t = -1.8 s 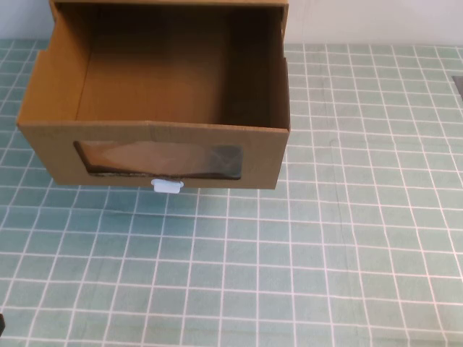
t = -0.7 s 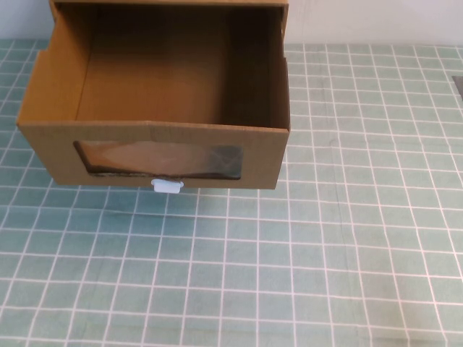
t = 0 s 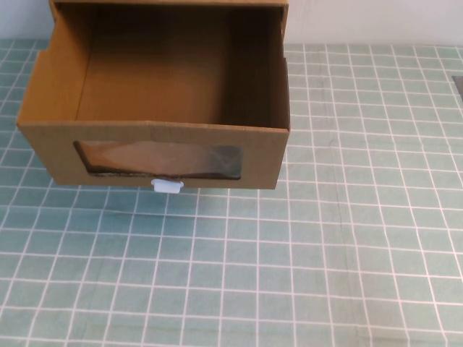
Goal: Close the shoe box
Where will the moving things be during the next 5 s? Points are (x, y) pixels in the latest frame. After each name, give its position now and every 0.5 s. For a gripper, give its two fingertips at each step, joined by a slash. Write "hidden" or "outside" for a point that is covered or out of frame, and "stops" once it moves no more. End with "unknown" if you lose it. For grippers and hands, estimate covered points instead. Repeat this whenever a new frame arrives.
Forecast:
brown cardboard shoe box drawer: (159, 95) (159, 95) (159, 95) (159, 95) (159, 95) (159, 95) (159, 95) (159, 95) (160, 93) (166, 82) (171, 70)
right gripper: outside outside outside outside (412, 71)/(416, 88) (324, 129)/(328, 142) (225, 187)/(226, 195) (181, 193)/(179, 201) (158, 179)/(156, 188) (169, 152)/(166, 161) (179, 126)/(176, 134)

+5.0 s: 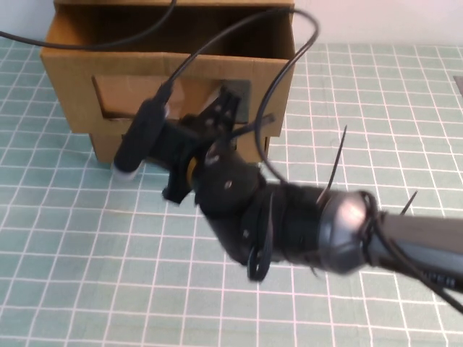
brown cardboard shoe box drawer: (171, 70) (173, 64) (175, 58) (176, 52) (174, 48) stops
right gripper: (179, 126)/(176, 134) (180, 111)/(176, 119) (181, 96)/(177, 104) (190, 81)/(188, 89) (235, 67)/(239, 77) outside outside outside outside outside outside

